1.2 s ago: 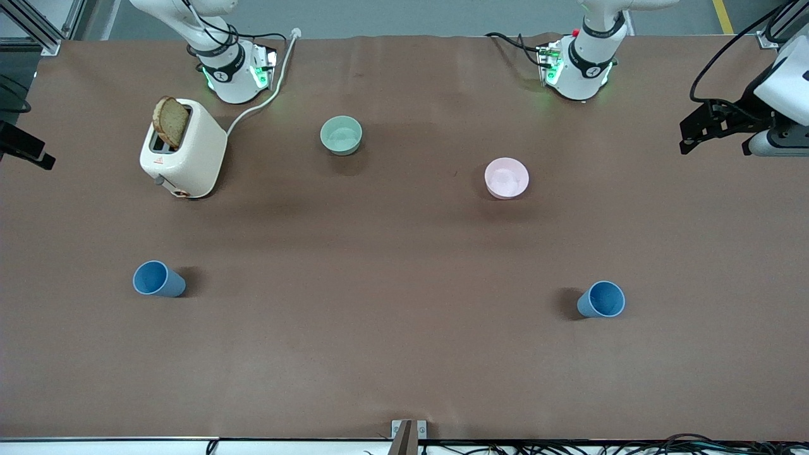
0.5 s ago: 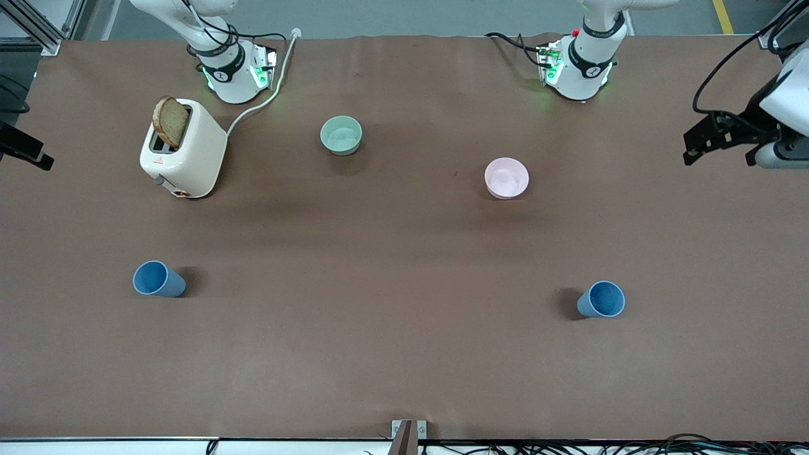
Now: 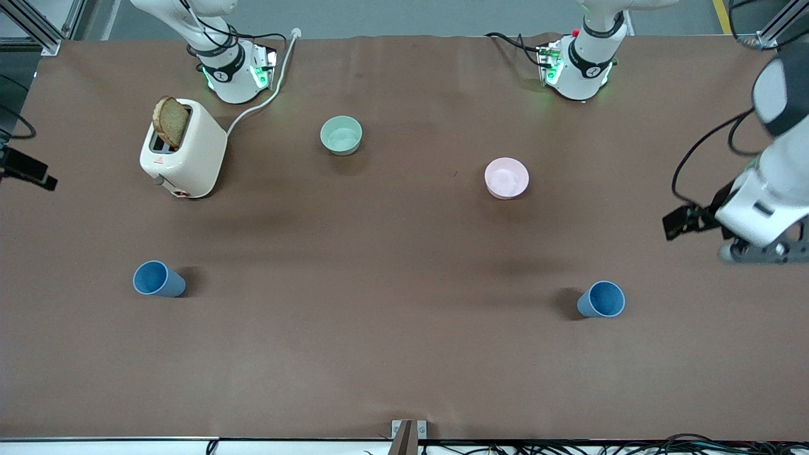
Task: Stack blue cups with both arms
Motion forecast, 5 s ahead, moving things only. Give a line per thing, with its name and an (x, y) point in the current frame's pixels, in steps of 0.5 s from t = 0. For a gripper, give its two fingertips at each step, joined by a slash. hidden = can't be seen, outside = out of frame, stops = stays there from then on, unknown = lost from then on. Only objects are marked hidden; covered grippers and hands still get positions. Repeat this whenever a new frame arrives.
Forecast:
blue cup: (158, 279) (158, 279) (158, 279) (158, 279) (154, 279) (147, 279) (128, 269) (119, 239) (111, 206) (208, 212) (330, 220)
blue cup: (602, 300) (602, 300) (603, 300) (604, 301) (608, 300) (616, 300) (560, 289) (492, 269) (424, 248) (403, 243) (403, 243)
robot's left gripper: (669, 237)/(720, 236) (627, 294)/(668, 293) (609, 300)/(638, 297) (616, 298)/(620, 298) (624, 303)/(626, 303) (633, 299)/(635, 299) (585, 291)/(587, 291) (470, 256)/(472, 256) (425, 239)/(427, 238) (410, 242)/(424, 238) (484, 276)/(524, 265)
robot's right gripper: (2, 182)/(53, 186) (71, 260)/(112, 258) (108, 277)/(145, 276) (127, 279)/(150, 278) (138, 279)/(150, 279) (134, 281)/(136, 281) (112, 273)/(114, 274) (60, 199)/(62, 199) (71, 194)/(73, 194) (190, 212)/(192, 212) (320, 215)/(322, 216)

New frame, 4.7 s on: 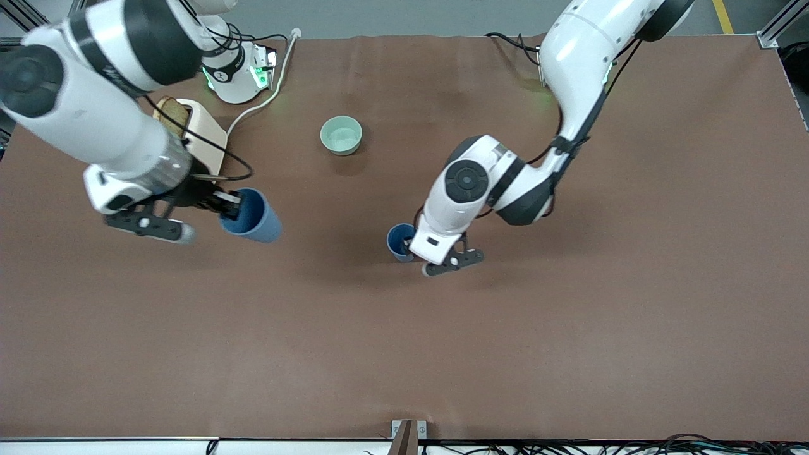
blue cup: (250, 216) (369, 223) (392, 236) (403, 231) (404, 225) (404, 226) (404, 231) (404, 239) stops
robot's left gripper: (414, 252)/(437, 246) (541, 276)/(584, 266) (670, 231)/(726, 225) (697, 165)/(758, 160) (689, 145)/(746, 144) (676, 142)/(732, 142) (675, 142)/(731, 143) (677, 142)/(733, 143) (678, 143)/(734, 143) stops
robot's right gripper: (233, 214)/(235, 215) (355, 221)/(357, 222) (376, 234)/(378, 235) (385, 227)/(387, 228) (389, 221)/(391, 222) (389, 222)/(390, 223) (386, 227)/(388, 227) (385, 230)/(388, 231) (375, 227)/(400, 233) (282, 228)/(323, 244) (123, 217)/(170, 236)

